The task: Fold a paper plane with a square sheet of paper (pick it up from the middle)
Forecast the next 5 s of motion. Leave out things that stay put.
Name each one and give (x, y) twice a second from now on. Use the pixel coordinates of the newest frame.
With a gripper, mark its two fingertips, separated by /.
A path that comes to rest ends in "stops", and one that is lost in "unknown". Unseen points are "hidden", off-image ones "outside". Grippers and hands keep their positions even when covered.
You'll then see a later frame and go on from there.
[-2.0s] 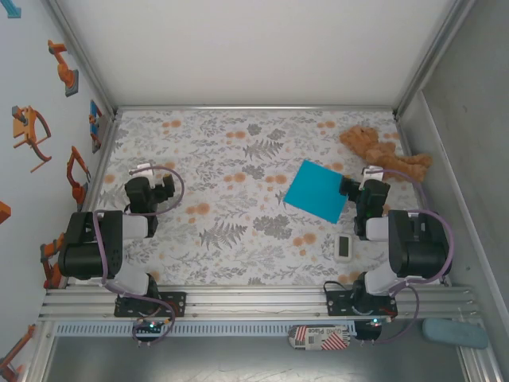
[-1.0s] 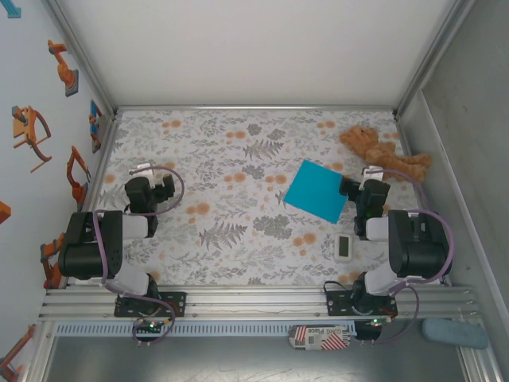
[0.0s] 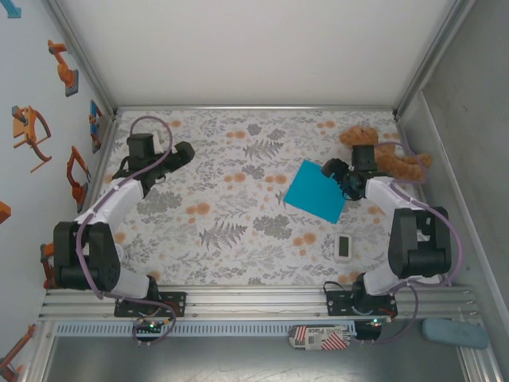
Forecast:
blue square sheet of paper: (318, 191) (315, 191) (301, 190) (256, 197) (244, 201) (244, 201) (244, 199) (243, 197) (241, 197) (239, 195) (235, 193)
robot's left gripper: (170, 161)/(191, 151) (199, 171)/(214, 158) (207, 176)/(222, 163) (201, 181)/(218, 167) (208, 192)/(227, 181) (217, 201)/(234, 193) (219, 201)/(237, 191) stops
robot's right gripper: (327, 170)/(345, 186) (315, 166)/(331, 181) (297, 173)/(314, 185) (242, 179)/(255, 187) (255, 181)/(265, 187) (262, 195)/(271, 198) (262, 196)/(270, 199) (261, 195)/(268, 198) (260, 195)/(268, 197) (256, 193)/(263, 196) (245, 190)/(251, 192)

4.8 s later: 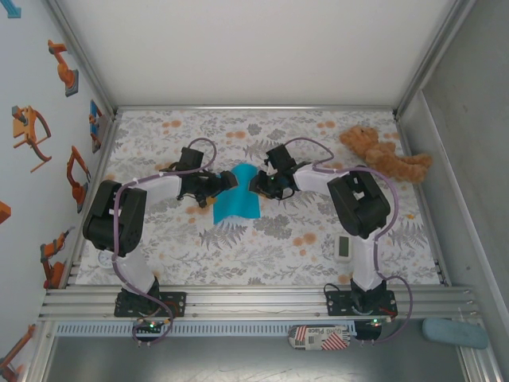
blue square sheet of paper: (237, 193) (231, 193) (230, 193) (229, 187) (234, 163) (232, 151) (235, 149) (237, 152) (239, 155) stops
robot's left gripper: (218, 198)/(236, 187) (217, 200)/(235, 190) (215, 201)/(229, 196) (219, 193)/(226, 190) (228, 166)/(234, 163) (227, 156)/(231, 153) (231, 153)/(234, 149) (232, 158)/(234, 153) (231, 162)/(234, 158) stops
robot's right gripper: (250, 190)/(256, 193) (240, 190)/(246, 193) (239, 190)/(245, 193) (255, 178)/(262, 182) (256, 160)/(266, 169) (250, 147)/(258, 157) (244, 139)/(248, 149) (244, 142)/(248, 150) (248, 147)/(251, 150) stops

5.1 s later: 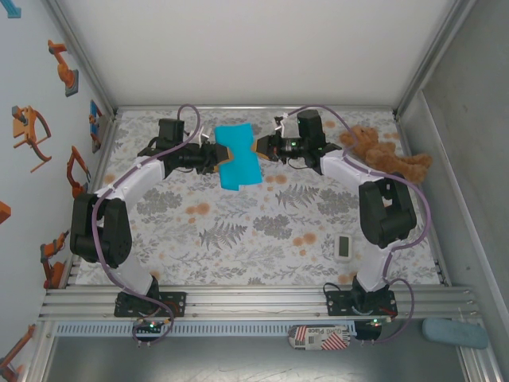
blue square sheet of paper: (239, 156) (249, 153) (278, 154) (264, 177) (253, 197) stops
robot's left gripper: (230, 163)/(233, 159) (216, 166)/(227, 155) (204, 169)/(220, 157) (207, 182)/(222, 168) (224, 195)/(241, 186) (235, 197)/(249, 192) (239, 201)/(251, 198) (239, 201)/(250, 200) stops
robot's right gripper: (251, 149)/(252, 150) (265, 141)/(265, 141) (282, 141)/(282, 141) (249, 174)/(249, 174) (258, 188)/(258, 188) (262, 193)/(262, 193) (262, 192)/(262, 192) (265, 195)/(266, 196) (273, 189)/(283, 196) stops

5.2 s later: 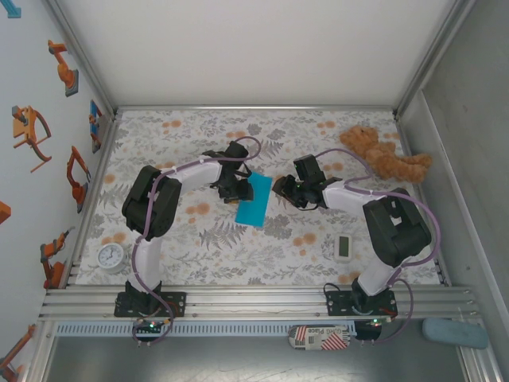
robot's left gripper: (239, 203)/(250, 203) (239, 204)/(250, 203) (239, 204)/(250, 203) (239, 204)/(250, 203) (239, 204)/(250, 204) (239, 204)/(250, 204) (235, 202)/(249, 201) (247, 186)/(253, 184) (254, 200)/(257, 199) (256, 203)/(257, 203) (252, 203)/(253, 203)
robot's right gripper: (275, 189)/(284, 196) (275, 189)/(284, 196) (273, 190)/(279, 195) (264, 197)/(268, 199) (261, 199)/(262, 200) stops

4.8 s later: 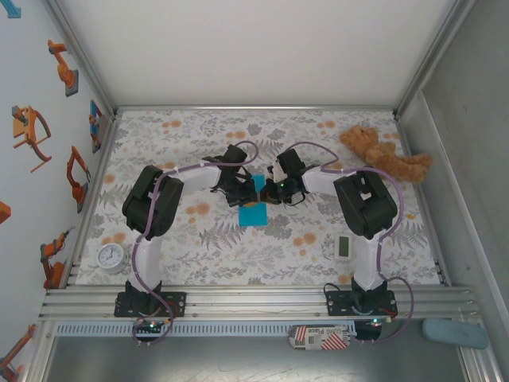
robot's left gripper: (255, 204)/(256, 203) (244, 205)/(246, 204) (236, 194)/(238, 193) (250, 199)/(251, 198) (225, 188)/(226, 188) (248, 195)/(249, 194) (233, 185)/(234, 185) (251, 182)/(252, 182) (235, 175)/(236, 174) (235, 169)/(237, 168) (251, 197)/(252, 196)

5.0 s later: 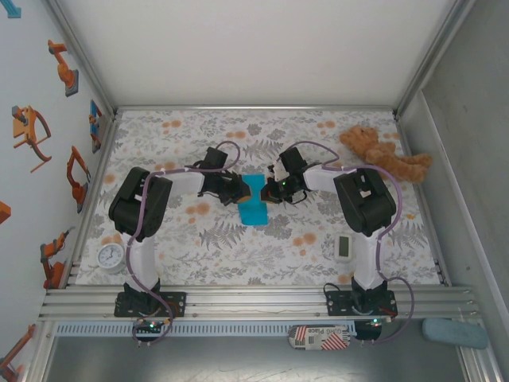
robot's left gripper: (251, 198)/(252, 197) (238, 215)/(239, 214) (248, 199)/(249, 198) (245, 216)/(246, 216) (241, 209)/(242, 209) (249, 217)/(250, 217) (235, 230)/(237, 230) (245, 196)/(252, 193) (250, 193)/(256, 189) (242, 188)/(248, 184) (242, 182)/(248, 178)
robot's right gripper: (262, 200)/(262, 200) (262, 201)/(262, 201) (263, 201)/(263, 201) (263, 201)/(263, 201) (263, 201)/(263, 201) (263, 201)/(263, 201) (265, 201)/(265, 201) (269, 180)/(278, 184) (274, 180)/(286, 186) (278, 191)/(288, 196) (275, 202)/(281, 208)

